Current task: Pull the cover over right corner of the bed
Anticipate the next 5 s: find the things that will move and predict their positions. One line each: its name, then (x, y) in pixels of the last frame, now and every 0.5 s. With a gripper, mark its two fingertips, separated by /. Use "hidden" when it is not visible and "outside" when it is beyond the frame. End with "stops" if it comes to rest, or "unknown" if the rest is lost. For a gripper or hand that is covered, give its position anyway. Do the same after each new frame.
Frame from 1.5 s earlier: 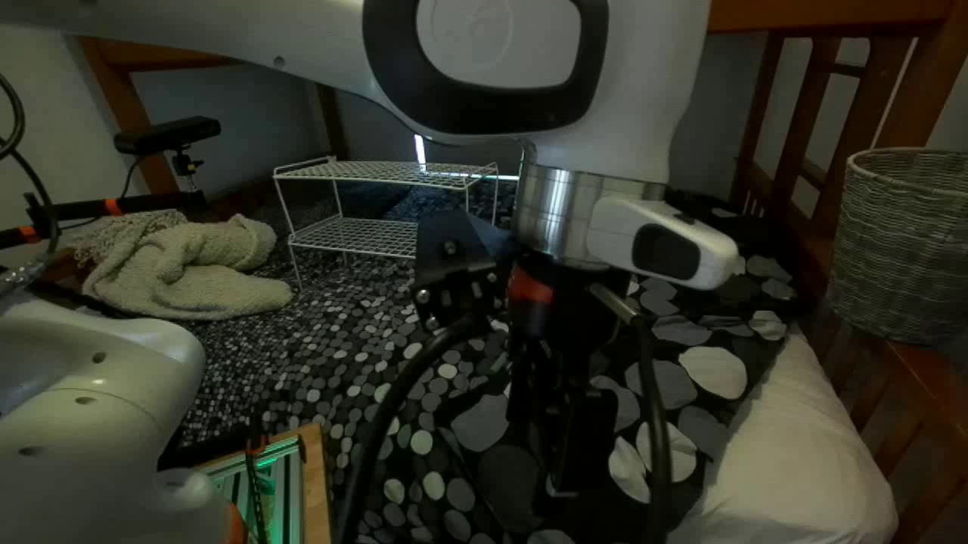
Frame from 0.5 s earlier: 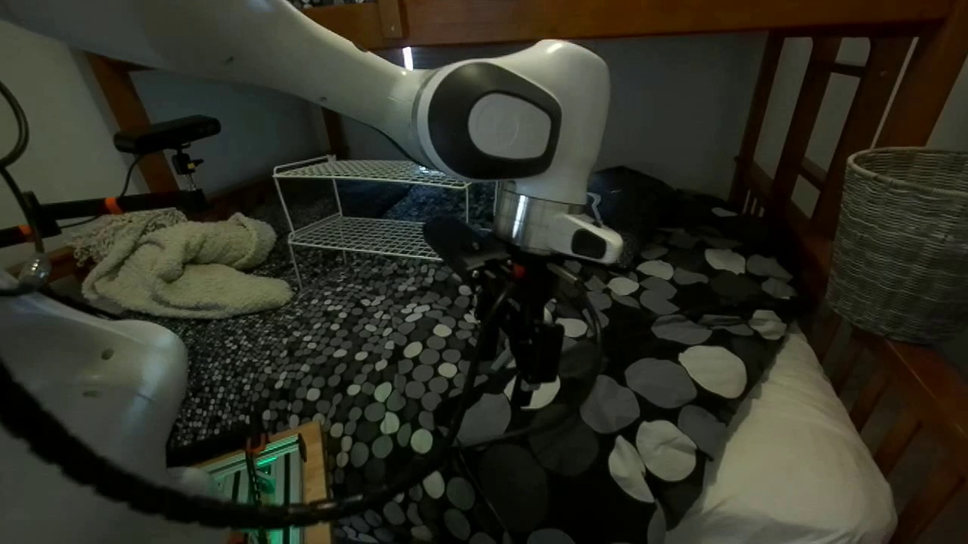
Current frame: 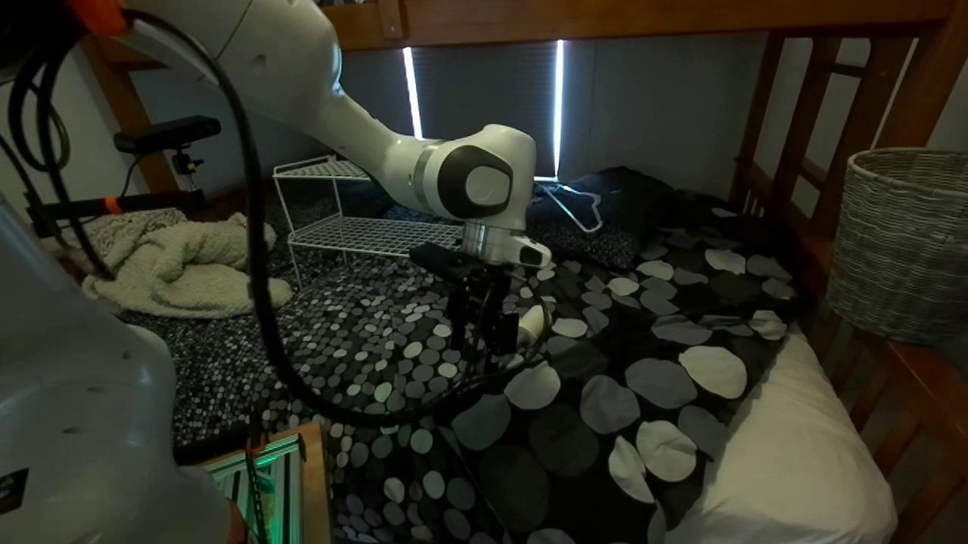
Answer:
gripper: (489, 375)/(458, 352) (490, 373)/(458, 351) (491, 368)/(464, 348) (482, 379)/(456, 360) (482, 377)/(455, 359) (478, 389)/(452, 374) (480, 399)/(455, 387) (480, 409)/(459, 400) (487, 412)/(480, 410) (525, 407)/(524, 407) (566, 422)/(565, 422)

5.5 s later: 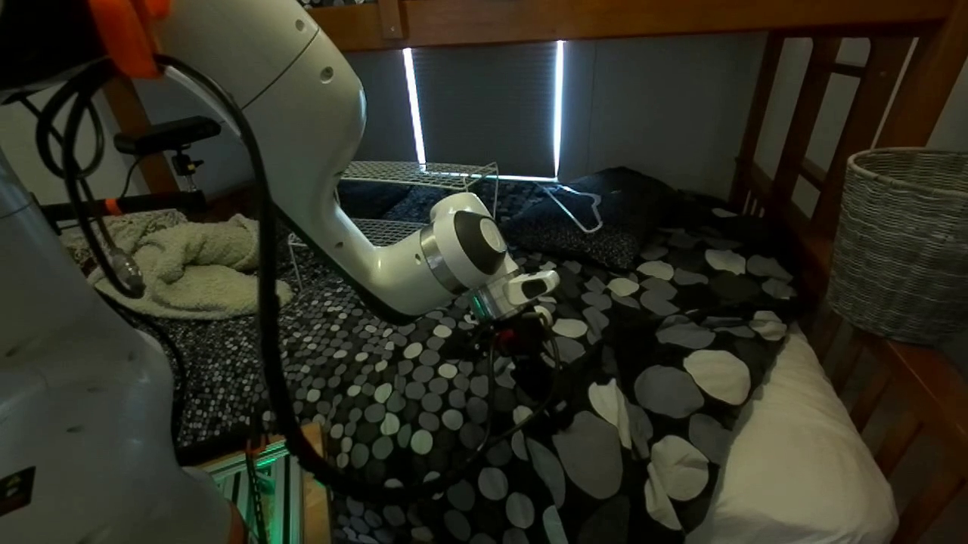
black polka-dot bed cover: (492, 367) (494, 369) (496, 370) (498, 371) (500, 372) (502, 373) (505, 374) (509, 376) (515, 378) (522, 380) (527, 382)
gripper: (565, 423)/(564, 422) (601, 494)/(600, 494) (647, 542)/(646, 542) outside outside outside outside outside outside outside outside

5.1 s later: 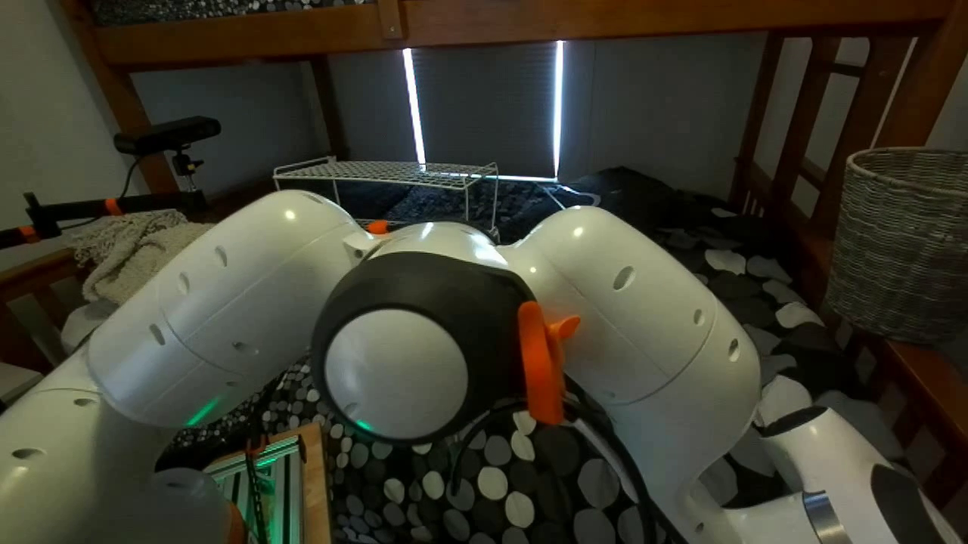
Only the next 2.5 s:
gripper: outside outside outside outside outside/(837, 485) (832, 498)/(787, 424)

